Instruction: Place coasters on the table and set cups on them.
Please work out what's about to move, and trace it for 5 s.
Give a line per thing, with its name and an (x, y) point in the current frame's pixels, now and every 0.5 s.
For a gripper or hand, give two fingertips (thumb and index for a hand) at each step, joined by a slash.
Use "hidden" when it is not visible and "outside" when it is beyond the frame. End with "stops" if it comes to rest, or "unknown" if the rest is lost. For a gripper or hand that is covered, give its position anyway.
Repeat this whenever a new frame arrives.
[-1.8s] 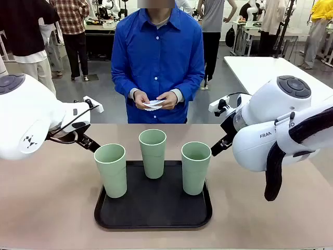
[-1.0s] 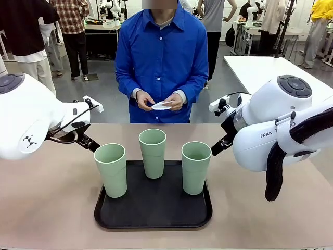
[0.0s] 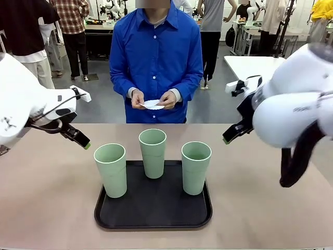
white paper coaster: (152, 104) (147, 105) (145, 106) (152, 105) (152, 106) (151, 105) (151, 105) (151, 118) (151, 129) hidden hidden
white paper coaster: (155, 106) (150, 106) (148, 106) (155, 105) (155, 106) (154, 105) (155, 105) (156, 101) (157, 99) (155, 99) (151, 101)
hand on the left: (143, 104)/(145, 108) (140, 105)/(140, 109) (139, 106)/(138, 110) (146, 105)/(146, 110) (145, 106)/(144, 111) (144, 106)/(144, 111) (145, 105)/(145, 110) (146, 118)/(143, 123) (146, 126)/(141, 130) (146, 115)/(141, 119) (143, 108)/(140, 112)
hand on the right: (160, 101)/(157, 105) (156, 102)/(155, 106) (153, 103)/(154, 108) (161, 104)/(159, 108) (161, 105)/(160, 109) (160, 104)/(159, 109) (160, 103)/(158, 108) (162, 99)/(158, 104) (164, 97)/(157, 101) (161, 97)/(155, 102) (157, 100)/(151, 105)
robot's left gripper: (86, 147)/(69, 136) (70, 155)/(53, 142) (69, 156)/(51, 142) (69, 128)/(54, 127) (25, 100)/(32, 116) (8, 127)/(15, 146) (13, 126)/(18, 145) stops
robot's right gripper: (245, 132)/(226, 141) (269, 142)/(245, 151) (270, 143)/(246, 152) (275, 142)/(259, 131) (293, 141)/(294, 112) (301, 140)/(302, 111) (297, 149)/(296, 123) (298, 153)/(296, 128) stops

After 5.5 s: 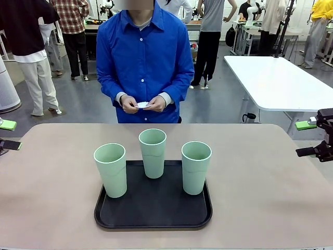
white paper coaster: (144, 105) (143, 105) (151, 104) (152, 103) (153, 102) stops
hand on the left: (137, 106)/(137, 110) (136, 106)/(137, 110) (145, 104)/(146, 108) (146, 103)/(148, 107) (148, 102)/(149, 106) (149, 100)/(150, 104) (149, 99)/(150, 103) (148, 99)/(150, 103) stops
hand on the right: (149, 104)/(144, 109) (147, 105)/(142, 109) (155, 103)/(151, 108) (157, 102)/(153, 107) (159, 101)/(155, 105) (158, 99)/(155, 104) stops
robot's right gripper: (298, 153)/(296, 128) (298, 153)/(296, 128) (299, 155)/(298, 141) (275, 132)/(275, 142) (260, 120)/(256, 130) (255, 122)/(256, 137) (238, 135)/(244, 152) (230, 139)/(237, 155) (230, 139)/(237, 155) (226, 147)/(234, 163) (223, 145)/(230, 162)

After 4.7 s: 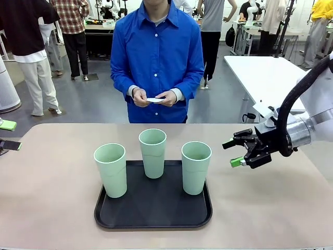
light green cup: (196, 167) (196, 167) (196, 167) (196, 167) (196, 167) (196, 167) (196, 167) (195, 167) (194, 167) (194, 163) (192, 140)
hand on the right: (156, 97)/(155, 103) (158, 97)/(156, 103) (163, 97)/(157, 103) (163, 97)/(157, 103) stops
robot's right gripper: (224, 148)/(231, 164) (224, 145)/(230, 162) (223, 145)/(230, 162) (218, 152)/(225, 169) (209, 155)/(217, 172) (201, 159)/(210, 176) (197, 162)/(206, 179) (192, 165)/(202, 182) (186, 168)/(194, 181) (187, 168)/(196, 182) (186, 142)/(193, 155)

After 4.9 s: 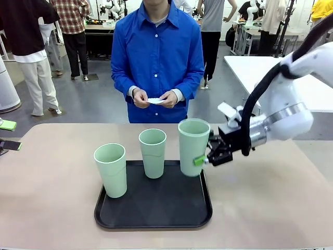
light green cup: (194, 146) (187, 115) (185, 104) (193, 92) (196, 81) (193, 83) (187, 94) (173, 102) (164, 107) (160, 112) (158, 114)
robot's right gripper: (187, 151)/(194, 165) (182, 112)/(186, 125) (181, 110)/(185, 123) (187, 100)/(190, 111) (194, 84)/(195, 91) (188, 90)/(190, 96) (188, 95)/(190, 101) (168, 110)/(172, 116) (162, 110)/(165, 117) (158, 114)/(160, 122) (155, 116)/(157, 124)

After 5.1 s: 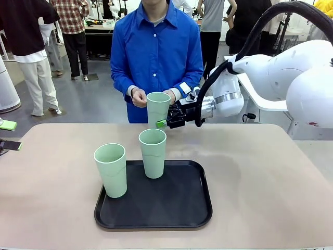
light green cup: (158, 115) (158, 115) (158, 117) (156, 121) (154, 123) (155, 125) (154, 126) stops
robot's right gripper: (156, 116)/(157, 125) (156, 117)/(157, 125) (156, 119)/(157, 127) (154, 122)/(156, 130) (152, 124)/(154, 133) (153, 126)/(155, 134) (153, 128)/(155, 136) stops

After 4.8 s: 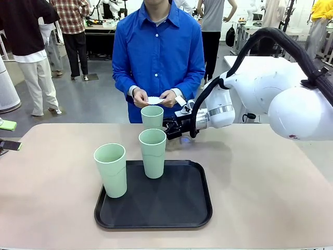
robot's right gripper: (153, 127)/(156, 136) (154, 127)/(157, 136) (157, 126)/(160, 134) (162, 122)/(165, 131) (177, 119)/(179, 127) (185, 117)/(180, 122) (189, 123)/(175, 127) (197, 118)/(179, 122) (198, 121)/(179, 124) (198, 121)/(179, 124) (220, 114)/(198, 115)

